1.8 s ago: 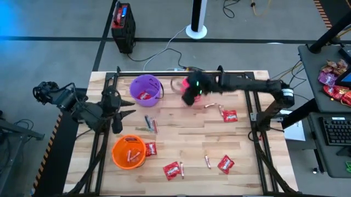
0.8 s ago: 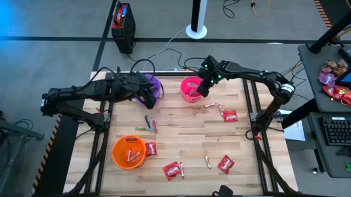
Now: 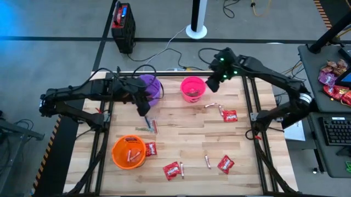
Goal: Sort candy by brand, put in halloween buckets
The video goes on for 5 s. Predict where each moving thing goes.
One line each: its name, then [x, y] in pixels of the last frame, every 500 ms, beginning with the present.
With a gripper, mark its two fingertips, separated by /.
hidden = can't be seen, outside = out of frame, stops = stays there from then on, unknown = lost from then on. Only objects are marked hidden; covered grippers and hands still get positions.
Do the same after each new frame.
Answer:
red Skittles packet: [230, 115] [230, 115] [230, 115] [230, 115] [230, 117] [206, 103] [184, 101] [175, 104] [170, 101] [153, 85] [145, 88]
robot's left gripper: [151, 95]/[153, 99] [150, 99]/[151, 103] [149, 99]/[150, 102] [149, 98]/[150, 102] [151, 96]/[153, 101] [162, 98]/[163, 103] [174, 96]/[175, 104] [177, 101]/[176, 109] [173, 102]/[173, 103] [148, 85]/[148, 86] [144, 85]/[145, 86]
robot's right gripper: [206, 82]/[208, 79] [224, 105]/[227, 103] [225, 120]/[232, 117] [225, 121]/[231, 118] [227, 120]/[227, 119] [205, 106]/[205, 106] [189, 105]/[189, 105] [180, 107]/[180, 107] [179, 102]/[179, 101] [183, 82]/[183, 80] [183, 85]/[184, 83]

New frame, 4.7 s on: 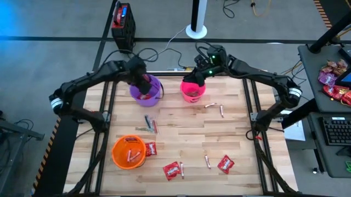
red Skittles packet: [146, 79] [144, 95] [146, 95] [146, 95] [146, 95] hidden hidden hidden hidden hidden hidden
Smarties candy roll: [222, 111] [222, 111] [222, 111] [222, 111] [222, 111] [222, 111] hidden [197, 99] [189, 99] [182, 99] [177, 99]
robot's left gripper: [142, 83]/[143, 83] [143, 85]/[145, 86] [144, 80]/[146, 82] [150, 85]/[151, 87] [152, 90]/[153, 92] [156, 91]/[157, 93] [156, 90]/[157, 93] [171, 91]/[172, 94] [182, 92]/[183, 99] [184, 95]/[184, 97] [181, 96]/[181, 97]
robot's right gripper: [183, 81]/[184, 78] [183, 88]/[184, 86] [189, 96]/[190, 94] [217, 107]/[221, 105] [223, 116]/[228, 114] [219, 112]/[222, 111] [217, 111]/[218, 111] [197, 103]/[197, 102] [184, 99]/[184, 98] [182, 100]/[182, 99] [182, 102]/[182, 98]

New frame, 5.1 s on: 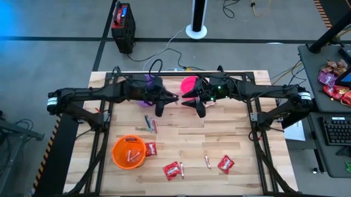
Smarties candy roll: [177, 100] hidden hidden hidden hidden [136, 154] stops
robot's left gripper: [178, 98]/[178, 99] [137, 132]/[137, 133] [131, 149]/[132, 152] [134, 144]/[134, 149] [140, 114]/[141, 118] [133, 92]/[136, 96] [133, 92]/[136, 96] [133, 92]/[136, 96] [133, 93]/[136, 96] [133, 94]/[136, 98] [135, 108]/[137, 112]
robot's right gripper: [182, 103]/[182, 97] [186, 104]/[187, 97] [186, 105]/[187, 99] [192, 114]/[194, 109] [183, 119]/[185, 115] [163, 118]/[166, 114] [155, 124]/[158, 119] [155, 132]/[158, 125] [159, 128]/[159, 128] [165, 123]/[165, 123] [189, 100]/[189, 100]

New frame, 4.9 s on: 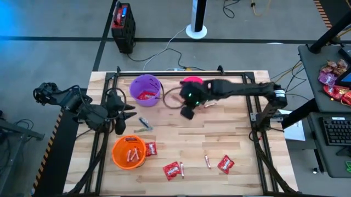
red wrapped candy stick: hidden [192, 82] [195, 82] [196, 85] [191, 92] [191, 92] [191, 92] [191, 92] [191, 92] hidden hidden
Smarties candy roll: [210, 105] [210, 105] [210, 105] [210, 105] [210, 105] [210, 105] [211, 104] [211, 106] [204, 106] [194, 105] [185, 105]
robot's left gripper: [135, 108]/[136, 112] [138, 103]/[140, 107] [145, 96]/[147, 99] [147, 94]/[149, 98] [152, 96]/[154, 100] [152, 94]/[154, 97] [152, 92]/[154, 96] [152, 91]/[154, 95] [158, 99]/[160, 103] [171, 101]/[172, 105] [179, 101]/[180, 104]
robot's right gripper: [184, 104]/[184, 104] [200, 88]/[200, 88] [201, 84]/[201, 84] [201, 85]/[203, 82] [215, 97]/[216, 93] [209, 109]/[210, 105] [211, 106]/[212, 102] [213, 110]/[213, 109] [205, 108]/[205, 108] [186, 103]/[186, 102] [178, 105]/[178, 104]

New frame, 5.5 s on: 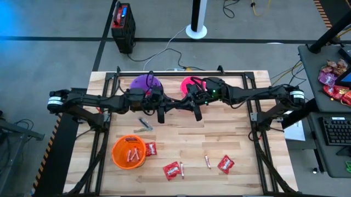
Smarties candy roll: [177, 105] hidden hidden hidden hidden hidden [133, 155] stops
red Skittles packet: [225, 164] [225, 164] [225, 164] [225, 164] [225, 164] [225, 164] [225, 163] [223, 161] [192, 116] [176, 94] [165, 84]
robot's left gripper: [180, 103]/[180, 103] [169, 110]/[169, 111] [133, 146]/[133, 147] [135, 147]/[136, 150] [141, 133]/[141, 138] [141, 113]/[143, 118] [143, 114]/[145, 119] [144, 115]/[145, 120] [146, 102]/[147, 107] [161, 92]/[163, 96] [164, 87]/[166, 91]
robot's right gripper: [176, 106]/[175, 106] [178, 111]/[177, 106] [179, 113]/[179, 108] [183, 117]/[184, 113] [211, 143]/[214, 138] [226, 162]/[231, 158] [225, 164]/[229, 160] [222, 159]/[223, 158] [195, 113]/[195, 113] [176, 84]/[176, 84] [169, 82]/[169, 82]

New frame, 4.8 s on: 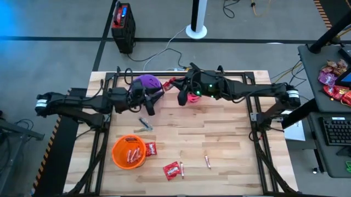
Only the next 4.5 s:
red Skittles packet: [169, 84] [160, 84] [151, 83] [147, 86] [149, 94] [149, 94] hidden hidden hidden [149, 94]
robot's left gripper: [162, 88]/[164, 92] [167, 86]/[169, 89] [165, 87]/[165, 87] [141, 91]/[141, 91] [140, 90]/[143, 91] [147, 83]/[150, 87] [154, 94]/[155, 99] [157, 94]/[158, 99] [157, 94]/[158, 99] [159, 97]/[160, 102]
robot's right gripper: [171, 81]/[172, 81] [167, 84]/[168, 83] [168, 83]/[170, 80] [175, 82]/[179, 78] [177, 84]/[181, 80] [195, 114]/[198, 111] [209, 149]/[213, 145] [208, 158]/[212, 154] [205, 162]/[207, 159] [204, 156]/[205, 155]

